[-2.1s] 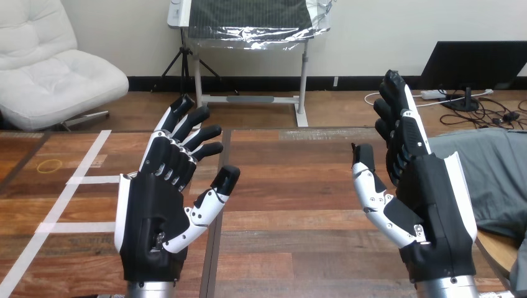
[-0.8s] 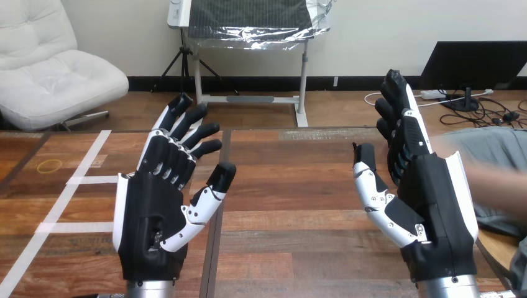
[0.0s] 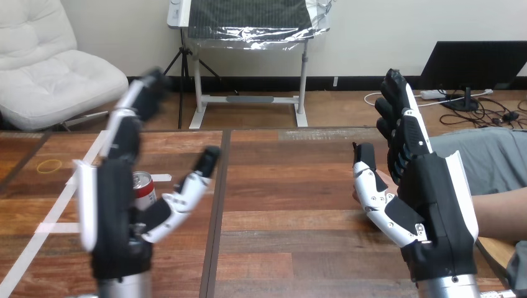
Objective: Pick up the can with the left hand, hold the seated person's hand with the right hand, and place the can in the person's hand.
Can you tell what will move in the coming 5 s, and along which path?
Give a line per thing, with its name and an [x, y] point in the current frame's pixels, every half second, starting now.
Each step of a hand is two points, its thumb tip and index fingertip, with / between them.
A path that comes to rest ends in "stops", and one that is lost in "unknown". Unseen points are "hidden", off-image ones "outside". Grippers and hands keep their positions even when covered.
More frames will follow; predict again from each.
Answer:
left robot hand: [214, 149]/[158, 71] [177, 139]/[103, 64] [173, 149]/[98, 79] [170, 159]/[101, 93] [172, 167]/[110, 106] [174, 175]/[119, 119] [171, 175]/[118, 123] [165, 172]/[111, 122] [165, 174]/[110, 126] [167, 178]/[112, 131] [171, 181]/[118, 134]

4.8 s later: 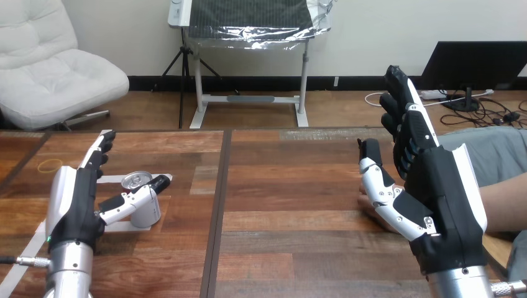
left robot hand: [168, 179]/[114, 133] [175, 184]/[125, 136] [186, 189]/[141, 139] [182, 192]/[142, 139] [172, 194]/[139, 138] [159, 196]/[132, 137] [149, 198]/[129, 137] [144, 202]/[135, 143] [149, 208]/[148, 151] [152, 211]/[153, 155] [156, 211]/[154, 155]
right robot hand: [368, 140]/[393, 67] [366, 142]/[388, 69] [366, 142]/[385, 71] [365, 143]/[383, 73] [365, 143]/[380, 74] [364, 144]/[377, 75] [363, 144]/[374, 77] [362, 143]/[369, 80] [360, 142]/[362, 84] [359, 143]/[354, 90] [360, 143]/[350, 95]
person's hand: [366, 179]/[360, 189] [366, 179]/[361, 189] [365, 179]/[361, 189] [364, 179]/[359, 189] [359, 179]/[355, 190] [353, 180]/[351, 190] stops

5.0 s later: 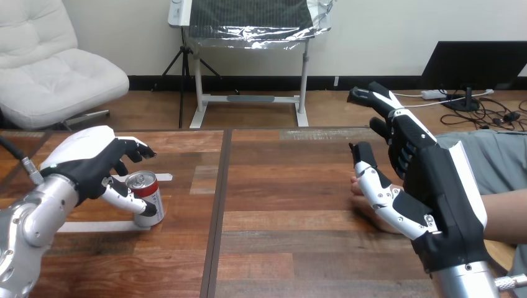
left robot hand: [156, 211]/[154, 155] [156, 210]/[154, 154] [155, 210]/[154, 155] [155, 214]/[156, 160] [157, 216]/[159, 162] [159, 214]/[161, 160] [160, 212]/[162, 158] [160, 211]/[162, 157] [161, 211]/[164, 156] [160, 211]/[163, 155] [165, 209]/[168, 150]
right robot hand: [360, 143]/[350, 95] [359, 145]/[348, 98] [358, 146]/[346, 101] [357, 147]/[344, 103] [357, 147]/[343, 105] [357, 147]/[343, 107] stops

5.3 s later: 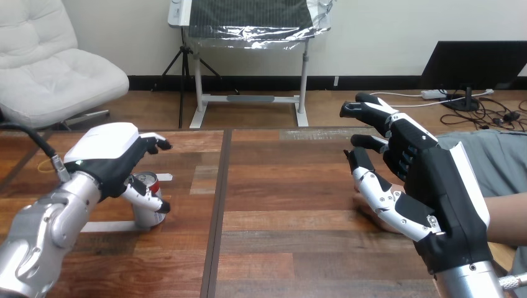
left robot hand: [169, 208]/[170, 147] [172, 200]/[172, 136] [172, 193]/[170, 128] [166, 203]/[166, 138] [160, 213]/[161, 148] [157, 218]/[159, 152] [159, 215]/[160, 146] [161, 212]/[161, 140] [162, 209]/[159, 136] [162, 211]/[159, 144] [164, 216]/[163, 160]

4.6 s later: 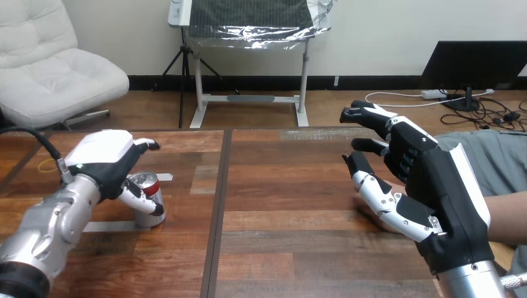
left robot hand: [162, 212]/[159, 147] [164, 217]/[164, 163] [162, 222]/[163, 170] [161, 226]/[163, 175] [161, 230]/[163, 179] [164, 226]/[165, 187] [168, 221]/[166, 190] [169, 221]/[166, 191] [171, 219]/[168, 189] [172, 217]/[170, 187] [174, 216]/[171, 185]
right robot hand: [352, 153]/[341, 116] [352, 153]/[342, 116] [352, 153]/[343, 117] [352, 154]/[341, 120] [351, 156]/[340, 123] [351, 156]/[340, 125] [352, 156]/[339, 128] [352, 156]/[339, 130] [351, 157]/[338, 133] stops

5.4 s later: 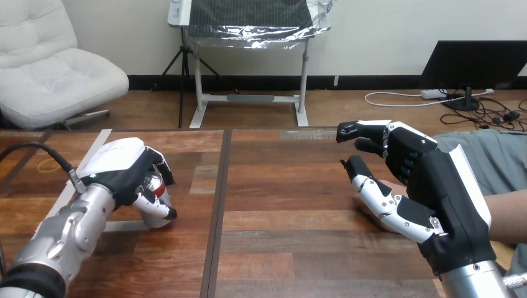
red and silver can: [154, 201] [162, 199] [176, 194] [191, 184] [206, 172] [211, 167] [217, 164] [222, 162] [226, 160] [229, 160] [231, 161]
left robot hand: [175, 215]/[172, 184] [184, 214]/[181, 182] [197, 210]/[195, 176] [212, 201]/[211, 167] [227, 193]/[226, 158] [233, 189]/[232, 154] [238, 186]/[239, 151] [242, 185]/[243, 150] [246, 184]/[247, 149] [250, 184]/[251, 149] [253, 185]/[254, 150]
right robot hand: [351, 157]/[338, 135] [351, 158]/[338, 134] [350, 159]/[338, 132] [349, 158]/[342, 124] [348, 157]/[347, 112] [353, 170]/[361, 108] [371, 202]/[385, 123] [397, 208]/[402, 132] [421, 215]/[418, 141] [441, 227]/[431, 156] [457, 240]/[439, 172]

